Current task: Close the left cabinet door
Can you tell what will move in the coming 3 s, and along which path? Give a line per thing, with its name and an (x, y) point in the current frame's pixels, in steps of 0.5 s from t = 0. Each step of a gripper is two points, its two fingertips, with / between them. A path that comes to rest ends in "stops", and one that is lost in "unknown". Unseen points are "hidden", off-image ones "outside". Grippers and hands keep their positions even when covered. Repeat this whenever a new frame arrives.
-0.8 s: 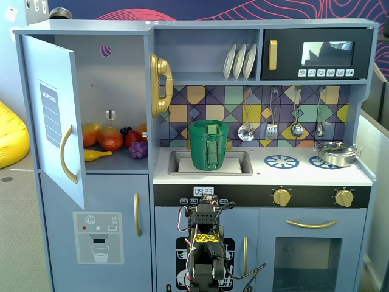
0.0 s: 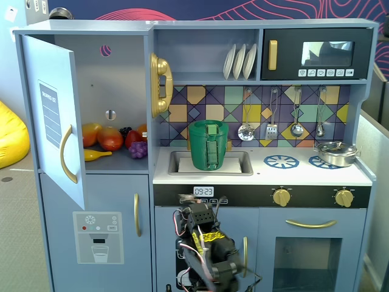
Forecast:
light blue cabinet door with gold handle: (54, 118) (54, 118) (54, 118) (57, 118) (64, 114) (74, 109) (84, 103)
black robot gripper: (186, 238)/(186, 231) (100, 249)/(101, 240) (38, 237)/(38, 227) (36, 220)/(37, 210) (63, 210)/(64, 200) (109, 203)/(110, 194) (155, 197)/(156, 189)

